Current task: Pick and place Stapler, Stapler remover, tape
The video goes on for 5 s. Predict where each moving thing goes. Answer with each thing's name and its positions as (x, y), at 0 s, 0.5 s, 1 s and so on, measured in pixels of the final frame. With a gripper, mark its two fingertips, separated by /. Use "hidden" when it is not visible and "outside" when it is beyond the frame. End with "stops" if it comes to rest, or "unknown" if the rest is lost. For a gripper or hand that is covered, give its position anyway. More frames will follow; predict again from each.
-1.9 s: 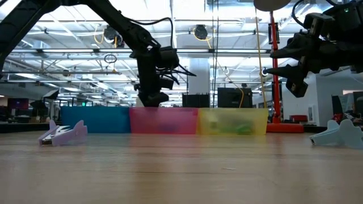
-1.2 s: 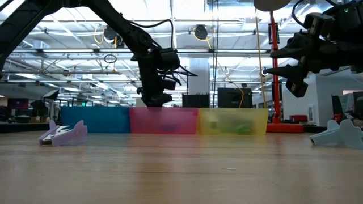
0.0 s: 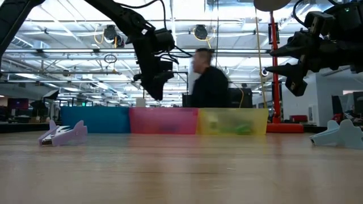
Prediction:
purple staple remover: (64, 134) (64, 134) (64, 134) (64, 134) (64, 134) (64, 134) (64, 134) (55, 131) (53, 129) (52, 127) (69, 111)
robot's left gripper: (158, 100)/(162, 101) (154, 111)/(159, 110) (151, 117)/(156, 117) (154, 115)/(159, 116) (128, 77)/(132, 75) (93, 68)/(103, 65) (53, 117)/(69, 115) (42, 135)/(60, 133) (42, 135)/(60, 133) (55, 133)/(55, 133) (99, 91)/(99, 91)

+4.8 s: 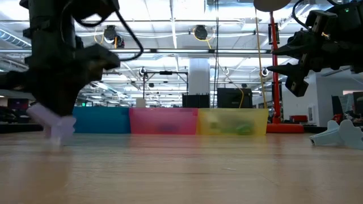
purple staple remover: (53, 122) (93, 93) hidden hidden hidden hidden hidden hidden hidden hidden hidden
robot's left gripper: (60, 129)/(61, 129) (110, 71)/(110, 71) (116, 99)/(116, 99) (116, 118)/(117, 118) (124, 106)/(130, 104) (141, 68)/(144, 62) (119, 58)/(120, 49) (107, 67)/(108, 58) stops
robot's right gripper: (271, 55)/(268, 68) (270, 55)/(268, 68) (270, 55)/(268, 68) (270, 55)/(268, 68) (270, 54)/(268, 67) (292, 4)/(282, 22) outside/(280, 0) (353, 73)/(343, 81) (336, 99)/(325, 105) (340, 118)/(330, 123) (338, 124)/(327, 128)

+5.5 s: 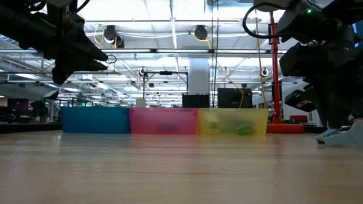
light blue staple remover: (344, 135) (239, 50) (192, 1) hidden hidden hidden hidden hidden (176, 1) (176, 1) (175, 10)
robot's left gripper: (107, 67)/(109, 59) (120, 37)/(120, 27) (146, 8)/outside (167, 7)/outside outside outside outside outside outside outside outside
robot's right gripper: (332, 131)/(331, 131) (241, 57)/(241, 58) (194, 2)/(194, 2) outside outside outside outside outside outside stops

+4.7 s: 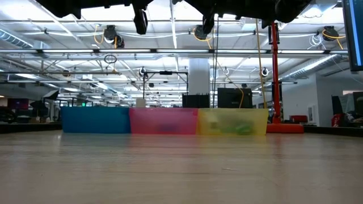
light blue staple remover: (176, 1) (174, 17) (116, 91) (115, 103) hidden hidden hidden hidden hidden hidden hidden
robot's left gripper: outside (171, 8)/(171, 6) (116, 93)/(117, 92) (116, 103)/(116, 103) (102, 114)/(102, 114) (97, 114)/(98, 115) (98, 101)/(100, 102) (106, 29)/(109, 22) (94, 21)/(93, 10) (87, 15)/(84, 2) (70, 18)/(64, 4)
robot's right gripper: outside outside/(184, 9) (202, 12)/(201, 21) (202, 18)/(201, 27) (204, 24)/(203, 33) (204, 24)/(203, 33) (204, 24)/(203, 33) (213, 41)/(213, 49) (253, 48)/(253, 56) (282, 53)/(283, 62) (274, 58)/(273, 68)

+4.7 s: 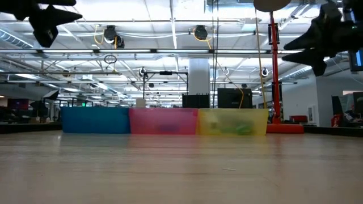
robot's left gripper: (82, 14)/(77, 1) (61, 21)/(54, 7) (36, 25)/(25, 10) (16, 33)/(1, 19) (17, 36)/(2, 22) (75, 41)/(73, 31) (86, 53)/(84, 44) (82, 58)/(78, 51) stops
robot's right gripper: (283, 50)/(283, 59) (275, 62)/(273, 73) (282, 72)/(283, 81) (281, 75)/(281, 85) (283, 85)/(284, 93) (285, 83)/(285, 92) stops

